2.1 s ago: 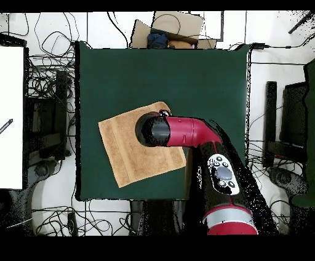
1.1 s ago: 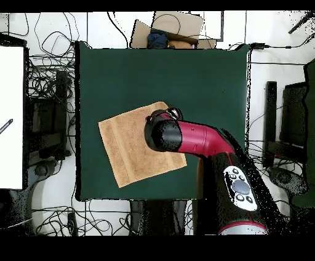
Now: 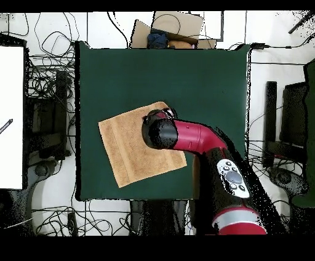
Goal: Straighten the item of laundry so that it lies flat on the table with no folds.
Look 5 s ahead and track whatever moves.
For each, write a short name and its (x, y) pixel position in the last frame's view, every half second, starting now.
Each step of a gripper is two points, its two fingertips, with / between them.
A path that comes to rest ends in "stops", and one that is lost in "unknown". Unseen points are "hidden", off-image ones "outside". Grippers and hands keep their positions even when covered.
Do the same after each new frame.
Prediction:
gripper: (154, 115)/(163, 111) (145, 118)/(154, 114) (145, 118)/(153, 114) (148, 115)/(156, 111) (148, 115)/(156, 111) (148, 114)/(156, 110) (148, 114)/(156, 110) (149, 114)/(156, 110) (149, 114)/(157, 110) (151, 111)/(158, 107) (158, 104)/(167, 100)

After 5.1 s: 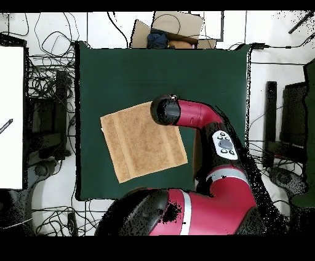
gripper: (160, 103)/(169, 99) (166, 98)/(174, 94) (167, 95)/(176, 91) (167, 90)/(175, 86) (163, 90)/(171, 85) (165, 94)/(173, 89) (167, 96)/(175, 91) (171, 93)/(179, 89) (171, 93)/(179, 89) (165, 97)/(173, 92) (154, 97)/(162, 92)

